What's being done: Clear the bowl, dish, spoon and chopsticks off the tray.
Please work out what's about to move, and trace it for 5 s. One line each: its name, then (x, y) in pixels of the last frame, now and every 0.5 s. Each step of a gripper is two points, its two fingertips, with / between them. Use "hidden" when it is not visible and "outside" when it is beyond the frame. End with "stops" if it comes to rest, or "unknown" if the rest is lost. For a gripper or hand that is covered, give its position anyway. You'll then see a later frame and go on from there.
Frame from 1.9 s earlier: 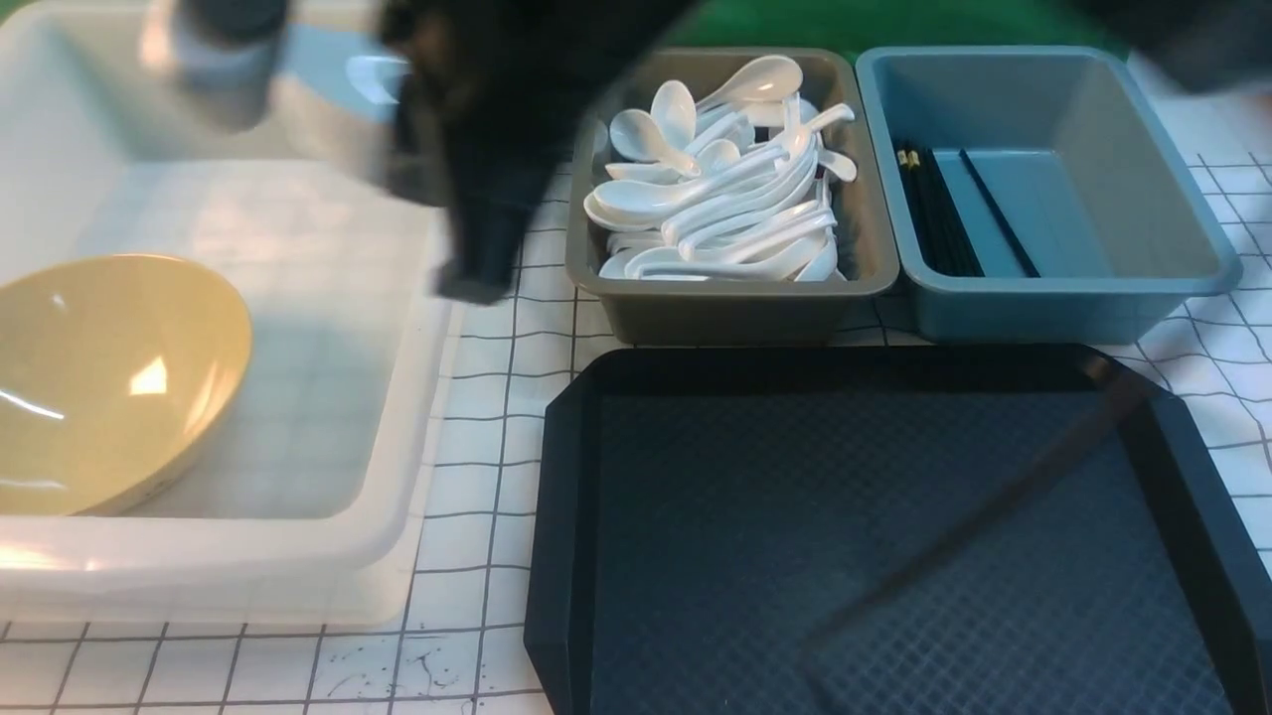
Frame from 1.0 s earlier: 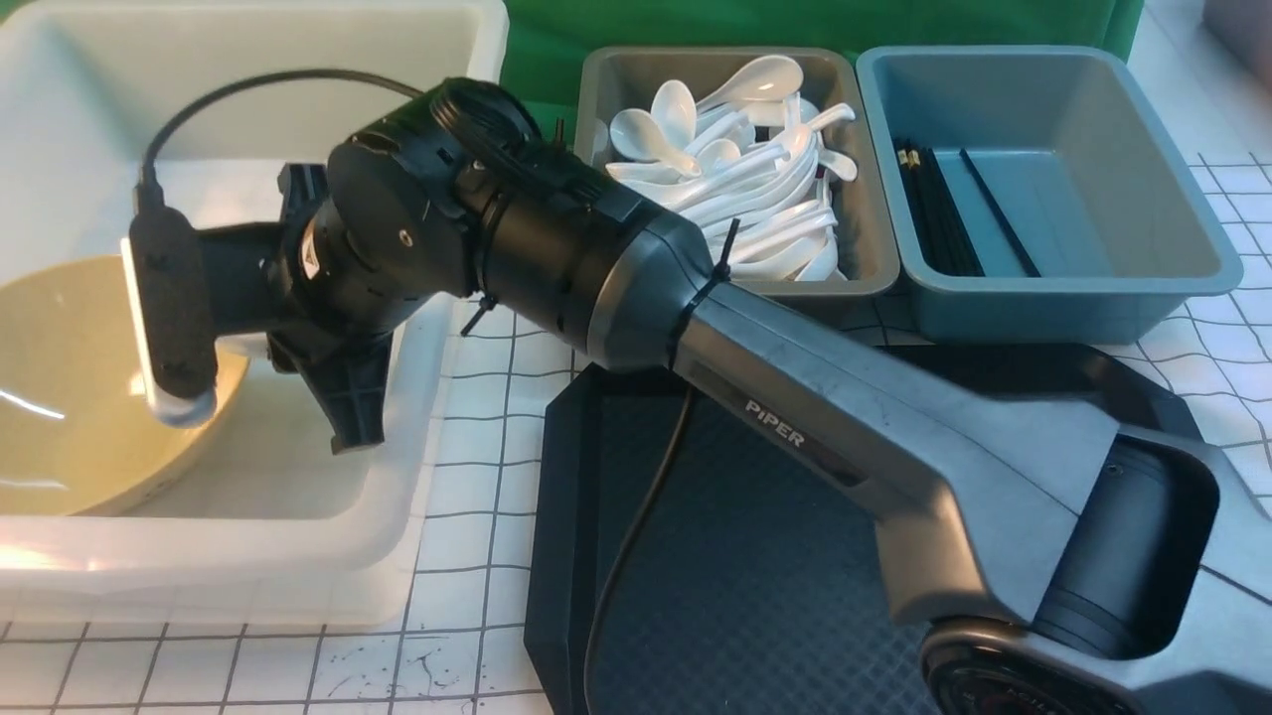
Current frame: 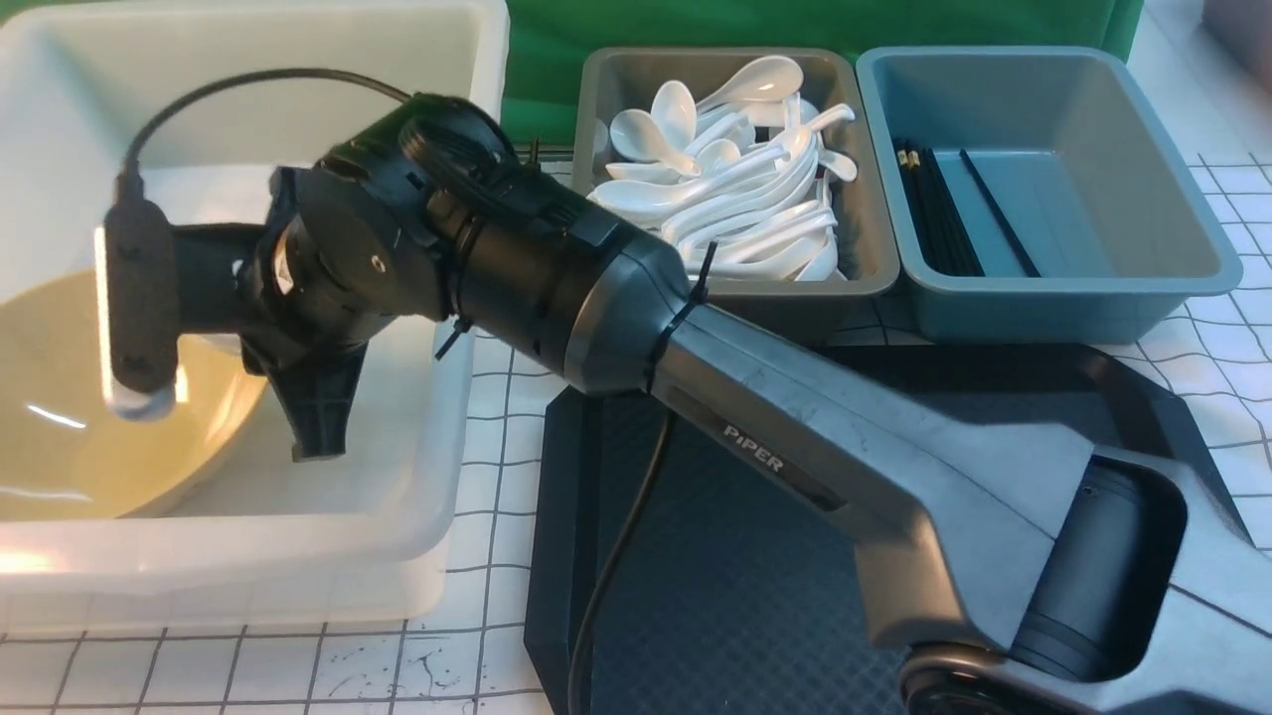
small white dish: (318, 308) (350, 298) hidden hidden hidden (374, 362) stops
robot's left gripper: outside outside outside outside outside outside outside outside outside (46, 513)/(46, 513) (67, 530)/(67, 530)
robot's right gripper: (244, 307)/(245, 298) (300, 296)/(302, 287) (331, 331)/(333, 322) (331, 335)/(333, 326) (352, 363)/(355, 353) (345, 373)/(357, 329) (331, 333)/(352, 258) (331, 150)/(353, 95) outside (946, 391)/(950, 386) (965, 420)/(972, 412)

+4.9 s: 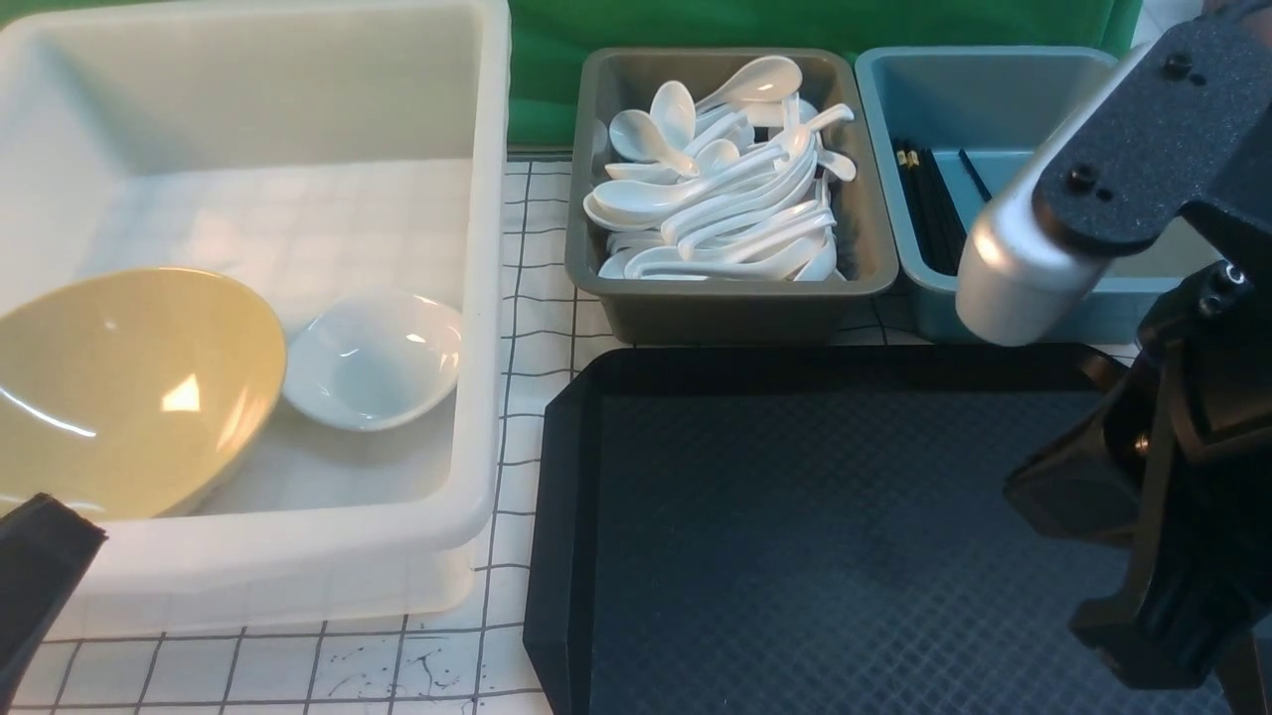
robot's left gripper: (65, 528)/(65, 528) (70, 533)/(70, 533) (71, 534)/(71, 534) (71, 534)/(71, 534) (71, 534)/(71, 534) (71, 534)/(71, 534) (72, 535)/(72, 535) (13, 562)/(13, 562) (63, 657)/(63, 657) (96, 657)/(96, 657) (96, 657)/(96, 656)
robot's right gripper: (965, 420)/(971, 412) (983, 389)/(991, 379) (1244, 497)/(1254, 492) outside outside stops

